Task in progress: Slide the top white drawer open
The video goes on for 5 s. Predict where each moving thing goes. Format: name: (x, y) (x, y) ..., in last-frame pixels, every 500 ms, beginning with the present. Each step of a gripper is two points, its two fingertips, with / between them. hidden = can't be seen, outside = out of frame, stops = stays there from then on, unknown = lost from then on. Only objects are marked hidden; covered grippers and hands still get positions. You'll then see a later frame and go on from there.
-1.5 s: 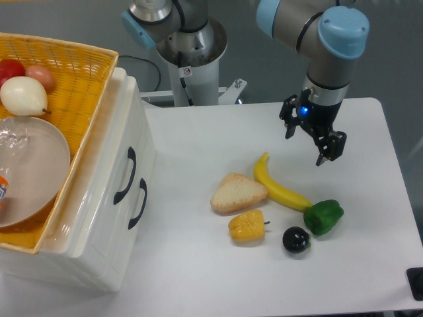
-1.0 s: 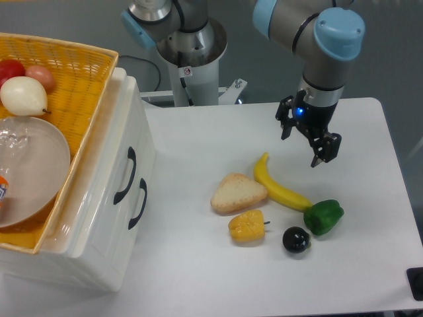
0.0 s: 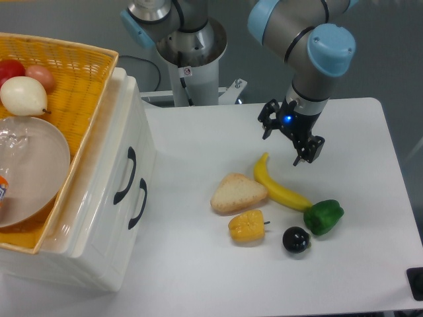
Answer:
gripper: (294, 162)/(266, 137) (282, 168)/(248, 148) (262, 176)/(225, 165) (252, 175)/(214, 169) (225, 186)/(187, 174) (210, 189)/(173, 173) (201, 185)/(163, 174) (196, 184)/(157, 174) (188, 182)/(150, 172) (181, 182)/(142, 171) (173, 183)/(134, 172)

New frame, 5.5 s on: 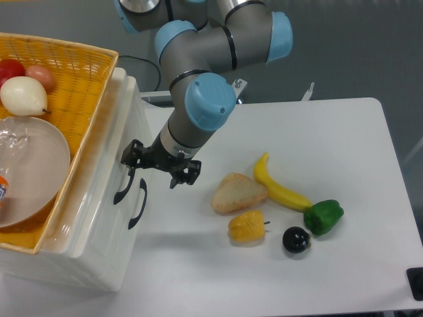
white drawer with black handle: (77, 171) (77, 171) (77, 171) (77, 171) (77, 171) (78, 172) (81, 172) (86, 173) (91, 173) (97, 174) (102, 175)
gripper: (170, 184)/(131, 172) (170, 186)/(132, 174) (170, 186)/(131, 174) (167, 187)/(129, 175) (169, 190)/(130, 178) (170, 191)/(132, 179) (170, 192)/(132, 178) (176, 191)/(138, 177) (183, 191)/(145, 178) (190, 193)/(152, 180) (195, 194)/(157, 181)

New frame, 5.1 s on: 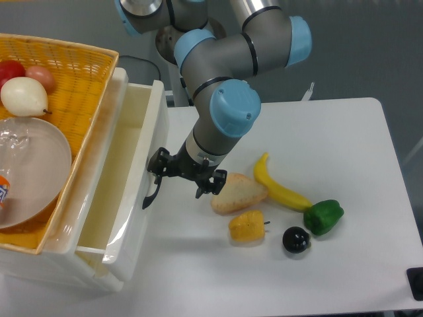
white drawer with black handle: (103, 175) (105, 176) (105, 176) (105, 176) (110, 175) (114, 175) (116, 176) (123, 178) (130, 179) (136, 180) (139, 180)
gripper: (196, 194)/(158, 181) (199, 197)/(160, 184) (198, 197)/(160, 184) (196, 196)/(158, 183) (204, 197)/(167, 183) (207, 197)/(169, 183) (210, 198)/(172, 183) (216, 199)/(178, 185) (227, 200)/(189, 185) (234, 200)/(196, 186) (239, 202)/(201, 187)

